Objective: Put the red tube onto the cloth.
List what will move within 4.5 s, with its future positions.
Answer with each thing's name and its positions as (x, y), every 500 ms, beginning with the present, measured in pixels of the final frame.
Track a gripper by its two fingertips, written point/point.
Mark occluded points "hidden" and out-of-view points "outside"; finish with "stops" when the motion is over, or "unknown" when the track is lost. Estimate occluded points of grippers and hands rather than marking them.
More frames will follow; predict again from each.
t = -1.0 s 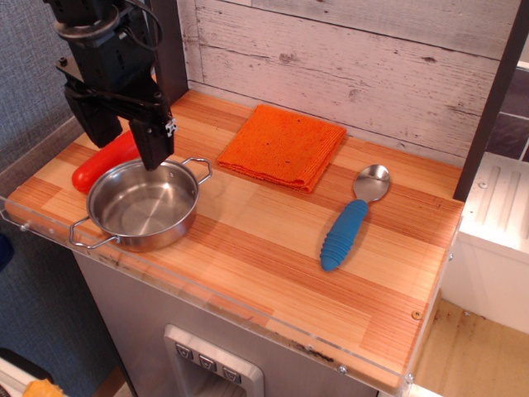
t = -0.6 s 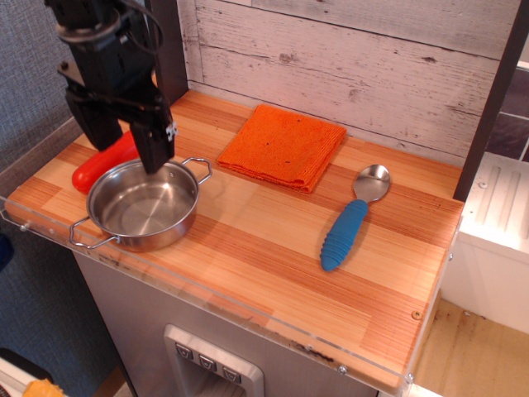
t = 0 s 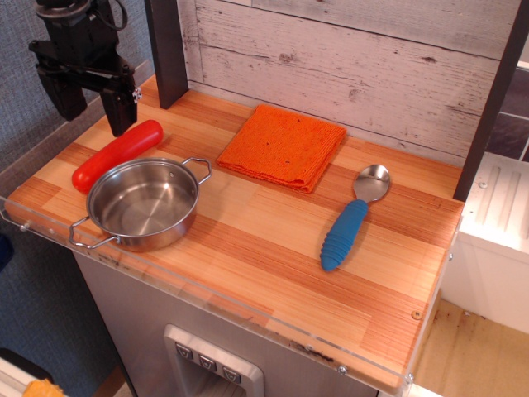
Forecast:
red sausage-shaped tube: (117, 155) (117, 155) (117, 155) (99, 137) (74, 109) (204, 115) (267, 125) (275, 139) stops
black robot gripper: (73, 117)/(118, 135) (77, 136)/(121, 152) (87, 154)/(130, 170) (78, 143)/(110, 154) (51, 118)/(83, 129) (183, 123)/(211, 135) (246, 131)/(274, 144) (253, 140)/(294, 154) (223, 142)/(272, 160) (183, 159)/(232, 182)

